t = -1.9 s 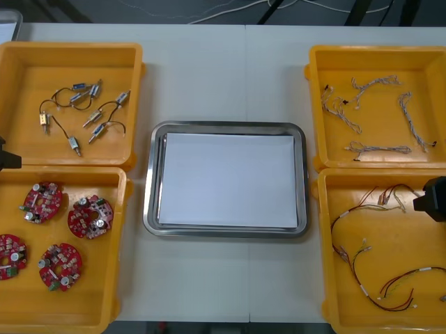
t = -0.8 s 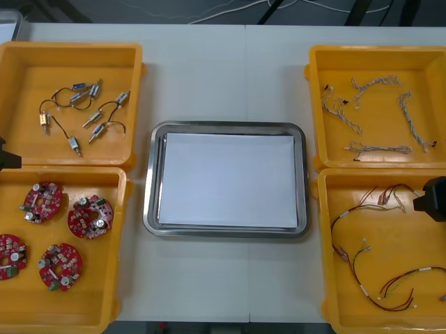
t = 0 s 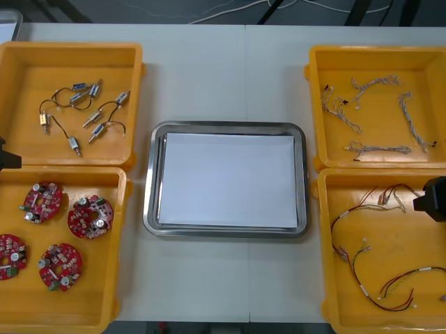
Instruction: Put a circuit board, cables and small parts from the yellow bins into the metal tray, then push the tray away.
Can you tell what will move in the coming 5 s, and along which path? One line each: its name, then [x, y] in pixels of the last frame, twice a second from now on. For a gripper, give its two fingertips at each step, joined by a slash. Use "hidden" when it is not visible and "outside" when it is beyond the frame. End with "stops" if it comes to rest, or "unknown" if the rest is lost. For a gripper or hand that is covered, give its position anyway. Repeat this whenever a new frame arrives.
robot's left gripper: [19, 163]/outside [19, 163]/outside [19, 163]/outside [19, 163]/outside [19, 163]/outside [19, 163]/outside [21, 163]/outside [22, 163]/outside [30, 164]/[5, 166] outside outside
robot's right gripper: [416, 207]/[443, 208] [416, 207]/[443, 208] [416, 207]/[443, 208] [416, 207]/[443, 208] [416, 207]/[443, 208] [416, 207]/[443, 208] [416, 207]/[443, 208] [416, 207]/[443, 208] [414, 229]/[441, 232] [413, 230]/[439, 242] [413, 232]/[434, 253]

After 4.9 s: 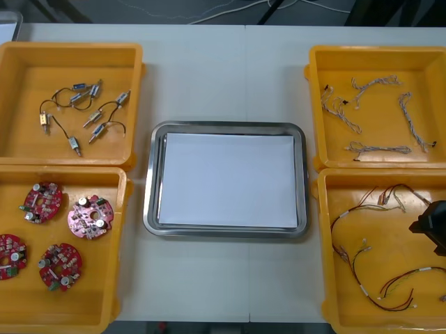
round red circuit board: [8, 257] [8, 257] [8, 257] [8, 257] [8, 257] [8, 257] [8, 257] [8, 256] [9, 256] [10, 254] [13, 246]
red, black and yellow cable: [418, 280] [418, 280] [418, 280] [418, 280] [418, 280] [418, 280] [418, 279] [418, 277] [418, 276] [420, 270] [428, 260]
robot's left gripper: outside outside outside outside [3, 266]/outside [18, 270]/outside [25, 273]/[1, 272] [24, 275]/[0, 273] [25, 276]/[1, 275] [16, 275]/[13, 275] [18, 273]/[15, 273]
robot's right gripper: [412, 230]/[434, 250] [419, 240]/[436, 264] [421, 244]/[435, 268] [420, 252]/[432, 276] [411, 259]/[423, 282] [412, 259]/[424, 283] [410, 259]/[421, 282] [411, 260]/[419, 277] [415, 269]/[415, 269] [421, 259]/[421, 259] [437, 247]/[438, 247]

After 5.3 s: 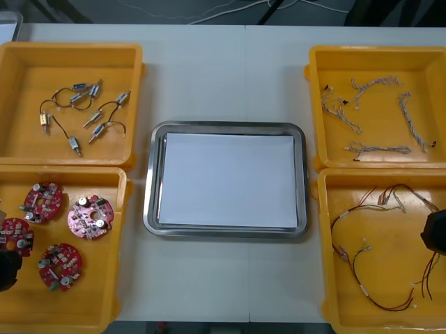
round red circuit board: [14, 240] [7, 232] [6, 222] [28, 203] [63, 190] [90, 188] [115, 185] [141, 183] hidden hidden hidden
red, black and yellow cable: [433, 255] [429, 239] [420, 222] [399, 203] [400, 203] [403, 202] stops
robot's left gripper: [19, 263]/[16, 263] [9, 259]/[6, 259] outside [36, 232]/[33, 231] [66, 219]/[63, 219] [91, 220]/[88, 219] [122, 210]/[119, 210] [151, 205]/[148, 205] [168, 209]/[165, 209] [184, 209]/[181, 209] [190, 213]/[187, 213]
robot's right gripper: [438, 244]/[439, 244] [426, 232]/[427, 232] [411, 209]/[412, 209] [394, 199]/[394, 199] [393, 200]/[394, 200] [397, 198]/[397, 198] stops

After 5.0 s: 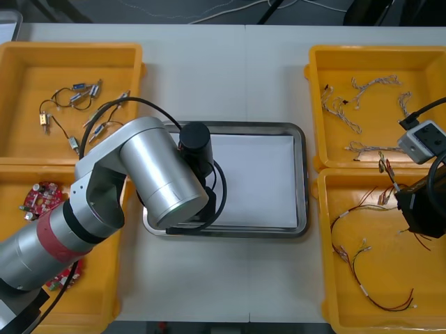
red, black and yellow cable: [405, 201] [405, 201] [405, 202] [404, 203] [391, 201] [358, 194] [336, 191] hidden hidden hidden hidden
robot's left gripper: [190, 213]/[187, 213] [192, 212]/[189, 212] [200, 212]/[181, 212] [207, 208]/[182, 208] [186, 174]/[161, 174] [135, 139]/[108, 140] [84, 125]/[58, 129] [61, 130]/[34, 136] [56, 130]/[29, 134] [59, 120]/[34, 125] [60, 115]/[36, 121]
robot's right gripper: [399, 198]/[399, 197] [399, 198]/[399, 197] [399, 198]/[399, 197] [399, 198]/[399, 198] [393, 203]/[393, 203] [349, 193]/[349, 193] [318, 193]/[318, 193] [292, 196]/[291, 196] [262, 205]/[262, 205] [251, 208]/[251, 207] [249, 216]/[248, 199]

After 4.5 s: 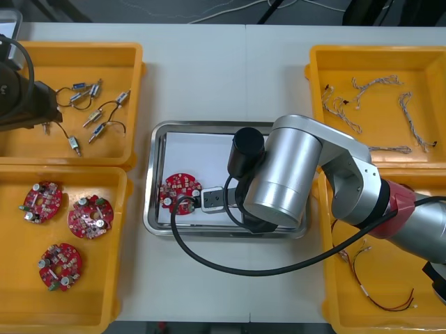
small metal solenoid with black wire: [68, 138] [68, 138] [68, 138] [68, 138] [68, 138] [68, 138] [68, 138] [68, 138] [67, 137] [61, 130] [58, 116]
robot's left gripper: [59, 120]/[34, 125] [60, 115]/[36, 121] [76, 127]/[53, 132] [82, 131]/[59, 134] [83, 138]/[61, 141] [83, 142]/[62, 145] [80, 144]/[71, 145] [78, 145]/[73, 146] [79, 146]/[73, 147] [71, 135]/[64, 136] [67, 120]/[60, 121]
robot's right gripper: [251, 208]/[251, 207] [249, 216]/[248, 199] [249, 217]/[248, 193] [271, 186]/[280, 164] [302, 157]/[319, 140] [344, 133]/[364, 120] [374, 125]/[396, 116] [394, 127]/[415, 117] [397, 122]/[417, 114] [394, 126]/[414, 119] [367, 142]/[385, 135]

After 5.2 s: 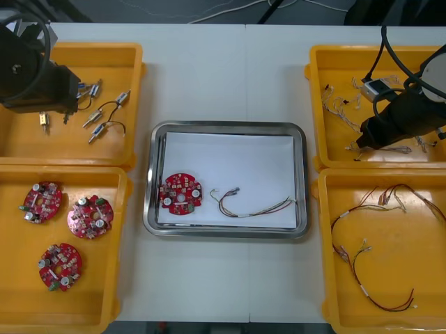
small metal solenoid with black wire: [63, 106] [100, 116] [134, 125] [158, 133] [170, 139] [174, 144] [177, 148] stops
twisted white cable: [378, 150] [376, 150] [373, 148] [373, 140] [381, 135] [386, 135] stops
robot's left gripper: [75, 109]/[68, 110] [113, 119]/[106, 122] [143, 134]/[136, 136] [167, 140]/[160, 142] [180, 140]/[174, 143] [184, 148]/[178, 149] [183, 152]/[177, 154] [183, 153]/[177, 154] [188, 153]/[172, 157] [198, 149]/[177, 156] [176, 132]/[151, 139]
robot's right gripper: [359, 145]/[376, 138] [358, 153]/[371, 148] [363, 146]/[363, 146] [367, 127]/[367, 127] [379, 129]/[379, 129] [372, 134]/[389, 127] [380, 127]/[396, 117] [394, 137]/[408, 125] [395, 139]/[409, 128] [395, 144]/[408, 134] [388, 146]/[401, 136]

